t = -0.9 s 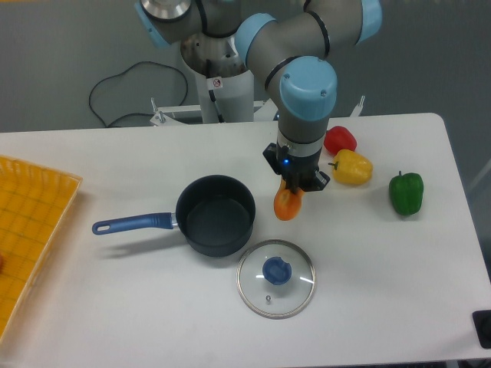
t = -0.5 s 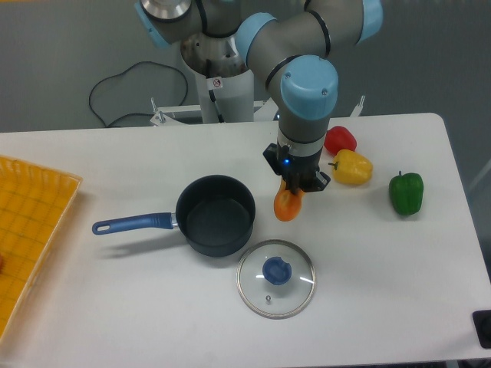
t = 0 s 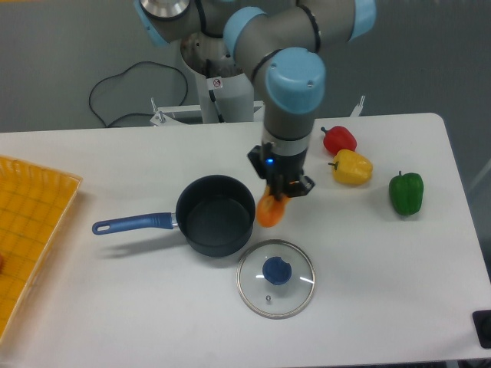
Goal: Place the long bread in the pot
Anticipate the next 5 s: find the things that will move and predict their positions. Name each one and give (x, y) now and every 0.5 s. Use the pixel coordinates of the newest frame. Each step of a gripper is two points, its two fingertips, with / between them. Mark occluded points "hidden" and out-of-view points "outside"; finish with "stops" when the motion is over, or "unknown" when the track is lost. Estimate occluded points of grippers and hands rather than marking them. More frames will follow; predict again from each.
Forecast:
long bread loaf: (279, 189) (226, 192) (191, 203) (183, 220) (186, 230) (191, 237) (202, 237) (199, 246) (197, 243) stops
gripper: (283, 196)/(278, 193) (218, 202)/(214, 198) (185, 212)/(181, 208) (174, 232)/(171, 228) (179, 241)/(176, 236) (186, 250)/(182, 244) (199, 249)/(195, 243) (206, 258)/(193, 239) (206, 258)/(192, 237) (208, 243)/(182, 210) (244, 216)/(212, 191)

